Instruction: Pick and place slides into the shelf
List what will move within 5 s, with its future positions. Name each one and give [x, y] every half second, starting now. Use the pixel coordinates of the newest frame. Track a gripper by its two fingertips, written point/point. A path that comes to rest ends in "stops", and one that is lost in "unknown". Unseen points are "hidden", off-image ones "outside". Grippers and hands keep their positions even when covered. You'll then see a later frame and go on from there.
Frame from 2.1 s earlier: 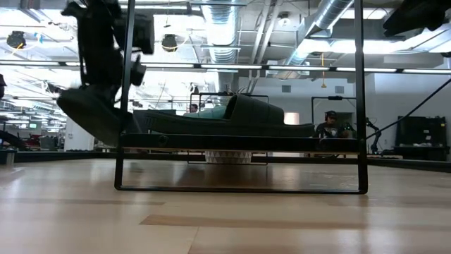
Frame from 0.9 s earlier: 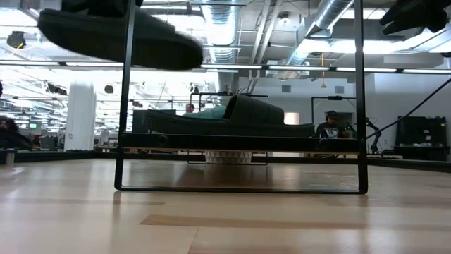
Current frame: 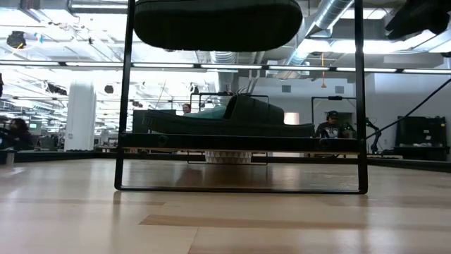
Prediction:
dark green slide sandal: [218, 16] [225, 13] [232, 24] [230, 36] [225, 51] [233, 57] [236, 65] [232, 79] [234, 91] [235, 100] [236, 108]
robot's left gripper: [231, 19]/[231, 19] [239, 17]/[239, 17] [252, 30]/[252, 30] [248, 34]/[248, 34] [248, 52]/[248, 52] [252, 45]/[252, 45] [261, 55]/[261, 55] [252, 75]/[252, 75] [256, 86]/[256, 86] [256, 89]/[255, 90] [253, 92]/[249, 96]

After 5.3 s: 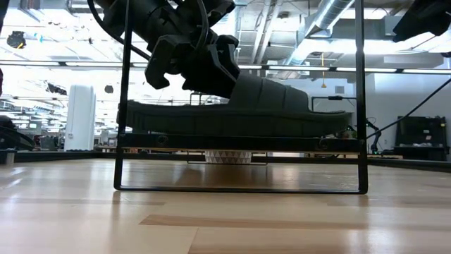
robot's left gripper: [252, 92]/[247, 96] [240, 86]/[234, 90] [206, 90]/[197, 94] [176, 99]/[169, 101] [172, 88]/[171, 88] [148, 89]/[148, 89] [143, 93]/[143, 93] [138, 97]/[138, 97] [143, 114]/[143, 114] [142, 102]/[142, 102] [146, 102]/[146, 102]

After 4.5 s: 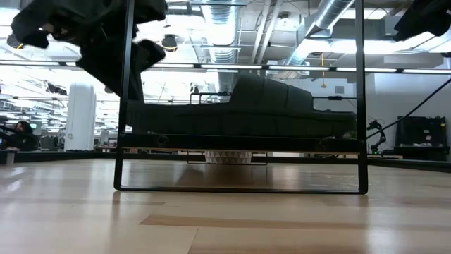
robot's left gripper: [142, 104]/[142, 104] [145, 102]/[145, 102] [151, 108]/[151, 108] [158, 105]/[158, 105] [161, 116]/[161, 116] [165, 83]/[165, 83] outside outside [73, 16]/[73, 16] [51, 30]/[51, 30] [53, 46]/[53, 46]
robot's right gripper: [395, 32]/[395, 40] [394, 32]/[393, 40] [394, 32]/[393, 40] [394, 32]/[393, 40] [395, 32]/[395, 40] [394, 30]/[393, 39] [379, 0]/[377, 10] [381, 6]/[376, 20] [380, 31]/[375, 43] [376, 60]/[374, 71] [376, 73]/[375, 82]

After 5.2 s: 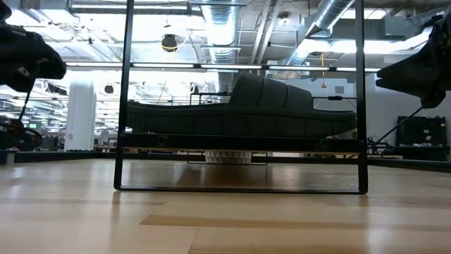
robot's left gripper: [52, 50]/[52, 50] [28, 64]/[28, 64] outside [31, 51]/[31, 51] [40, 49]/[40, 49] outside outside stops

